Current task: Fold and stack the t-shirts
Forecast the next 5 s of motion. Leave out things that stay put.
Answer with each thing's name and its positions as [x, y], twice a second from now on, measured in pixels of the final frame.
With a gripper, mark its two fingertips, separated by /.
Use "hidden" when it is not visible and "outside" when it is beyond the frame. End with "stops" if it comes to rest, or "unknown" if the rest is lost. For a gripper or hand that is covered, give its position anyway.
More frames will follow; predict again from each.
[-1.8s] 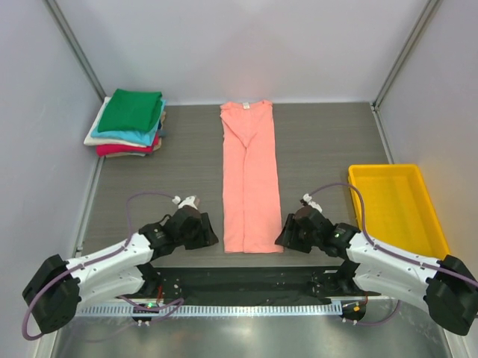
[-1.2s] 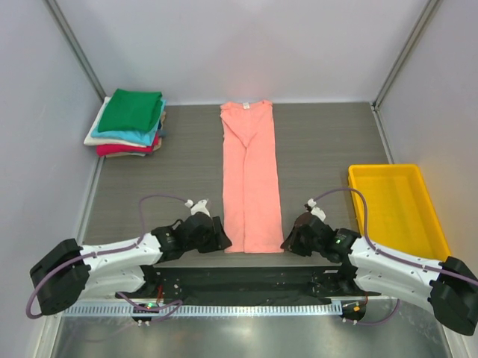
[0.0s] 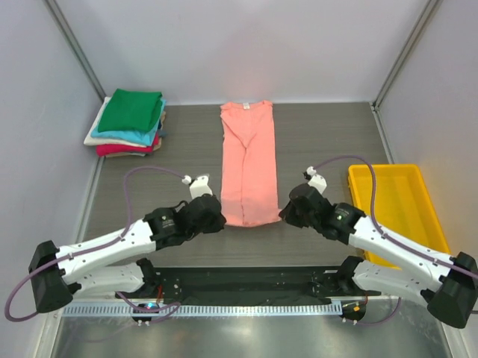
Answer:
salmon pink t-shirt: [249, 166] [249, 152] [249, 151] [249, 151] [249, 150] [249, 149] [249, 149] [249, 149] [249, 149] [248, 163] [247, 177]
robot's left gripper: [224, 218]/[224, 218] [222, 174]/[222, 174] [224, 162]/[224, 162] [221, 163]/[221, 163] [222, 163]/[223, 162] [217, 132]/[226, 129] [210, 171]/[220, 168] [216, 196]/[225, 193] [220, 195]/[227, 192] [225, 191]/[225, 191] [226, 209]/[227, 209]
robot's right gripper: [282, 214]/[282, 214] [286, 170]/[286, 170] [282, 159]/[282, 159] [277, 158]/[277, 158] [276, 158]/[276, 158] [272, 141]/[285, 145] [266, 166]/[282, 170] [269, 195]/[283, 198] [270, 195]/[280, 197] [273, 194]/[274, 194] [280, 205]/[280, 205]

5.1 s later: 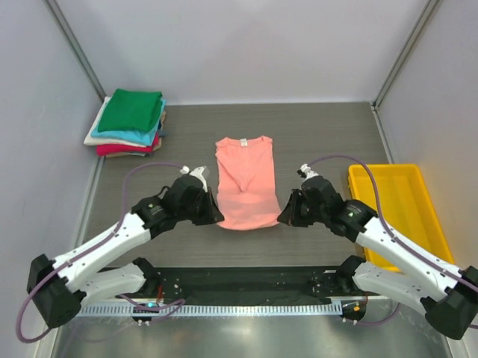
salmon pink t-shirt: [246, 184] [246, 181] [248, 181] [246, 176] [246, 173] [246, 172] [246, 172] [246, 173] [243, 172] [201, 155] [161, 129]
robot's left gripper: [223, 217]/[223, 217] [217, 194]/[217, 194] [220, 170]/[220, 170] [219, 155]/[219, 155] [218, 152]/[218, 152] [196, 146]/[210, 138] [210, 162]/[223, 156] [218, 155]/[224, 152] [220, 156]/[220, 156] [196, 127]/[196, 127] [156, 99]/[157, 99]
robot's right gripper: [280, 218]/[280, 218] [283, 188]/[283, 188] [285, 166]/[285, 166] [277, 149]/[278, 149] [271, 144]/[273, 144] [275, 138]/[291, 141] [279, 161]/[296, 164] stops

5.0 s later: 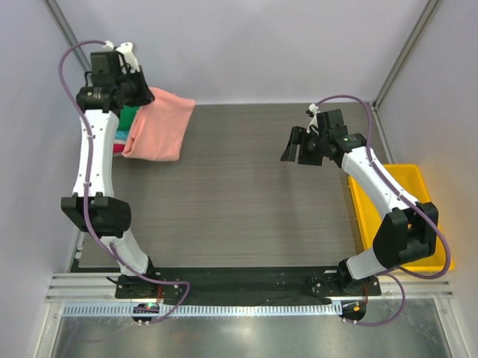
salmon pink t-shirt: [158, 127] [146, 113] [135, 99] [132, 97] [130, 97] [127, 94] [132, 98] [126, 106] stops
robot's left gripper: [153, 97]/[153, 97] [132, 81]/[133, 81] [122, 66]/[123, 66] [120, 65]/[120, 65] [114, 65]/[114, 65] [103, 58]/[104, 58] [109, 64]/[112, 63] [106, 70]/[128, 65] [105, 61]/[132, 53] [126, 135]/[154, 126] [134, 189]/[160, 182]
robot's right gripper: [282, 159]/[298, 162] [281, 160]/[297, 163] [281, 163]/[296, 166] [280, 164]/[296, 167] [279, 167]/[294, 170] [278, 171]/[293, 174] [277, 172]/[292, 175] [276, 169]/[290, 173] [274, 169]/[289, 172] [272, 162]/[286, 165] [272, 161]/[287, 163]

